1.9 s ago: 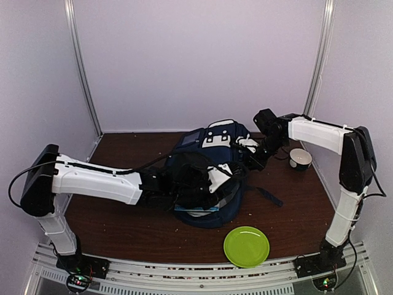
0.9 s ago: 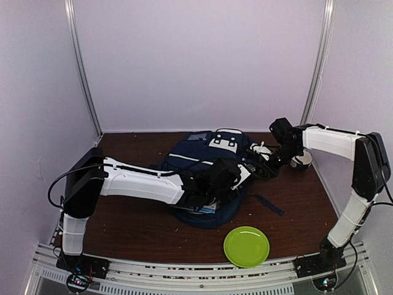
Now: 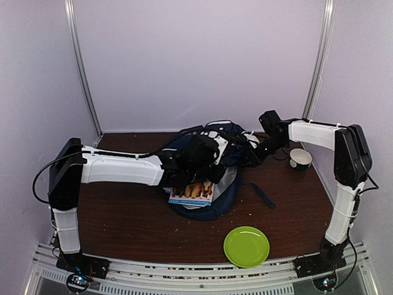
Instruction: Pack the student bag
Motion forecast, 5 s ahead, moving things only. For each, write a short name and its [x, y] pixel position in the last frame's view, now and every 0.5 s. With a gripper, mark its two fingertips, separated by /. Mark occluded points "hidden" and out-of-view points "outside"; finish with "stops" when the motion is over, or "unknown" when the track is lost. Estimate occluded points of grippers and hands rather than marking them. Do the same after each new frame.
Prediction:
navy blue backpack: [204, 170] [204, 170] [205, 171] [204, 173] [197, 177] [195, 181] [198, 180] [207, 181] [201, 182] stops
book with dog pictures: [192, 191] [192, 191] [190, 191] [188, 192] hidden [167, 195] hidden hidden hidden hidden hidden
robot's left gripper: [220, 161]/[222, 162] [220, 160]/[221, 160] [222, 165]/[223, 165] [224, 178]/[227, 179] [174, 189]/[182, 194] [144, 202]/[144, 202] [174, 199]/[174, 199] [165, 195]/[167, 195] [150, 209]/[155, 211] [161, 225]/[169, 232] [151, 217]/[171, 231]
robot's right gripper: [241, 166]/[245, 161] [236, 167]/[237, 166] [246, 172]/[246, 171] [236, 192]/[237, 191] [219, 208]/[220, 207] [215, 219]/[215, 218] [213, 220]/[213, 219] [190, 230]/[191, 226] [216, 230]/[215, 220] [202, 229]/[200, 215] [180, 211]/[180, 209]

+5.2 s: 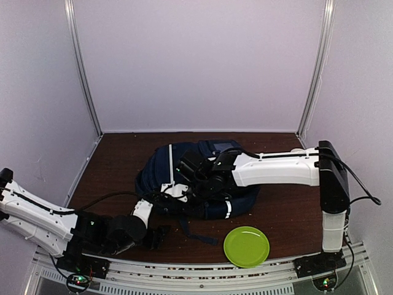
navy blue backpack: [198, 180] [198, 180] [198, 179] [198, 179] [200, 179] [202, 180] [203, 180] [201, 179] [200, 179] [204, 181] [209, 181]
robot's left gripper: [152, 216]/[170, 226] [140, 210]/[155, 218] [157, 203]/[170, 211] [160, 201]/[170, 208] [164, 203]/[166, 204] [153, 206]/[154, 207] [156, 206]/[157, 206] [164, 210]/[165, 211] [164, 208]/[165, 209] [161, 205]/[162, 205] [163, 202]/[163, 203]
robot's right gripper: [178, 212]/[178, 211] [179, 209]/[179, 208] [176, 205]/[176, 204] [176, 205]/[176, 204] [177, 205]/[177, 205] [205, 200]/[205, 199] [224, 180]/[224, 178] [205, 207]/[204, 194] [183, 212]/[183, 198] [191, 210]/[191, 209] [235, 212]/[235, 211]

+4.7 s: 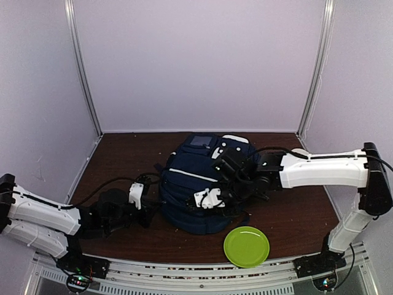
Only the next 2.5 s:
navy blue backpack: [206, 183] [210, 180] [213, 178] stops
robot's left gripper: [159, 203]/[160, 203] [165, 201]/[166, 201] [163, 184]/[164, 184] [163, 182]/[164, 183] [139, 160]/[160, 167] [107, 138]/[132, 141]
robot's right gripper: [206, 214]/[206, 213] [241, 205]/[241, 203] [243, 199]/[243, 198] [242, 198]/[241, 197] [256, 180]/[263, 156] [294, 134]/[317, 126]

